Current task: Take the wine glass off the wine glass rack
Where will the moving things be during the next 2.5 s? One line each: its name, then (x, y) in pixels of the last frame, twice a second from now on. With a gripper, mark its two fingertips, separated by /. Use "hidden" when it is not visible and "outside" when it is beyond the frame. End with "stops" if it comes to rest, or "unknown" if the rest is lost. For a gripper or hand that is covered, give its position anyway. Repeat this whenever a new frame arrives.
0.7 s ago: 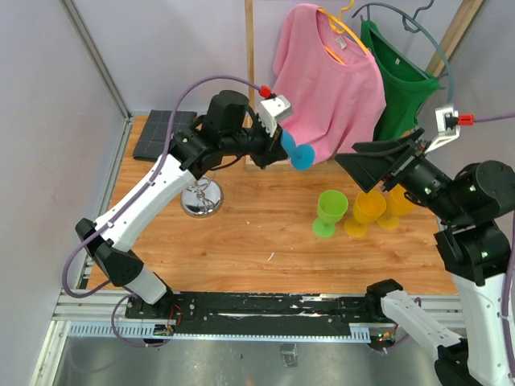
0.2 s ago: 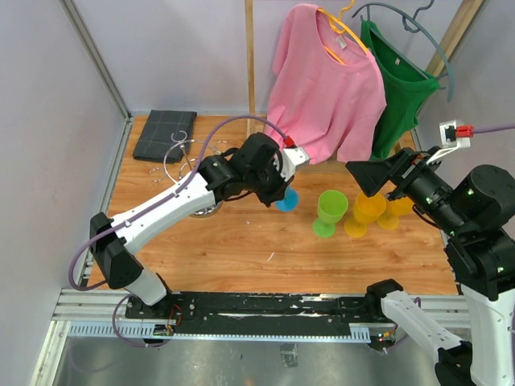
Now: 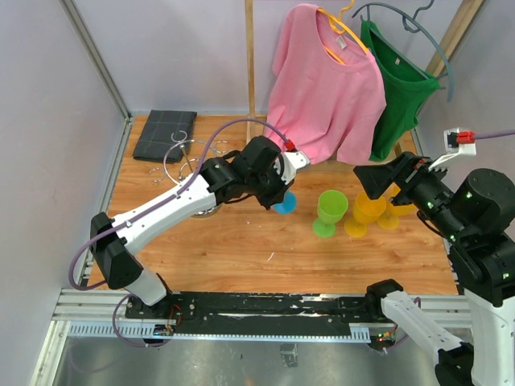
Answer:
blue plastic wine glass: (279, 190) (286, 205) (292, 212) stops
robot's left gripper: (283, 200)/(283, 200) (290, 218)/(290, 218) (296, 222)/(296, 222) (292, 215)/(306, 234) (298, 192)/(315, 217) (213, 100)/(241, 111)
robot's right gripper: (357, 165)/(386, 167) (375, 176)/(408, 184) (377, 179)/(412, 188) (378, 180)/(412, 189) (374, 174)/(409, 182) (356, 143)/(391, 149)

